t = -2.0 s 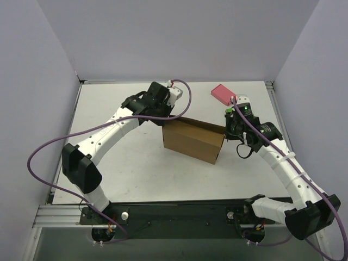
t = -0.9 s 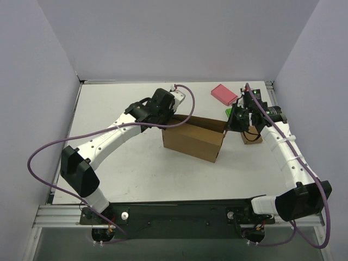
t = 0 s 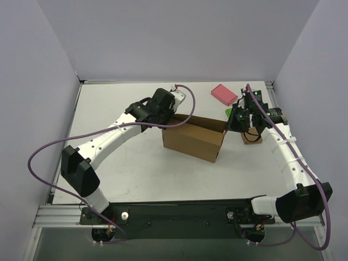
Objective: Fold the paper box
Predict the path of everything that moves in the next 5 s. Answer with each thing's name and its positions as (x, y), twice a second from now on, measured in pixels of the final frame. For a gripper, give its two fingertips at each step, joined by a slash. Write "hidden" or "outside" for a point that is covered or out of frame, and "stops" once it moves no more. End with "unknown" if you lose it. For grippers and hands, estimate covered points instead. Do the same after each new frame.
large brown cardboard box: (194, 139) (193, 140) (191, 142) (188, 143) (188, 145) (189, 147) stops
robot's right gripper: (225, 128)/(227, 129) (224, 133)/(226, 134) (223, 139)/(225, 140) (220, 143)/(223, 143) (205, 151)/(221, 150) (207, 153)/(228, 150) (208, 143)/(226, 137) (199, 150)/(215, 140) (193, 153)/(209, 141) (189, 154)/(207, 142) (189, 157)/(206, 144)

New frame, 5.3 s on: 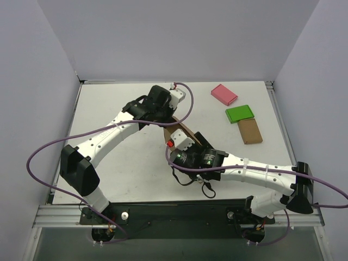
large brown cardboard box: (188, 148) (195, 142) (200, 137) (201, 137) (201, 138) (201, 140) (201, 143) (201, 144) stops
robot's left gripper: (167, 122)/(167, 122) (165, 122)/(172, 127) (158, 115)/(165, 119) (162, 111)/(168, 114) (158, 112)/(165, 115) (165, 106)/(172, 108) (181, 104)/(188, 107) (187, 110)/(194, 112) (189, 113)/(194, 113) (187, 117)/(190, 117) (188, 117)/(190, 118)
robot's right gripper: (190, 156)/(206, 144) (193, 152)/(207, 143) (197, 149)/(209, 143) (198, 151)/(206, 145) (198, 155)/(205, 150) (195, 155)/(201, 151) (198, 155)/(205, 151) (198, 155)/(206, 151) (198, 155)/(206, 151) (198, 156)/(206, 151) (191, 153)/(207, 145)

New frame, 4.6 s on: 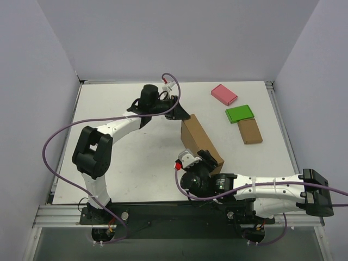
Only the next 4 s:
large brown cardboard box: (201, 145) (201, 147) (201, 149) (200, 150) (200, 150) (200, 150) (198, 151) (194, 152) (191, 152)
robot's left gripper: (187, 117)/(189, 118) (188, 117)/(190, 118) (187, 118)/(188, 119) (186, 119)/(188, 119) (186, 119)/(188, 119) (186, 119)/(188, 120) (185, 118)/(187, 119) (185, 118)/(186, 119) (164, 121)/(169, 123)
robot's right gripper: (197, 157)/(207, 151) (190, 151)/(207, 143) (216, 154)/(227, 155) (220, 160)/(227, 162) (220, 162)/(225, 164) (218, 166)/(223, 168) (213, 168)/(218, 170) (198, 171)/(213, 175) (181, 169)/(199, 167)

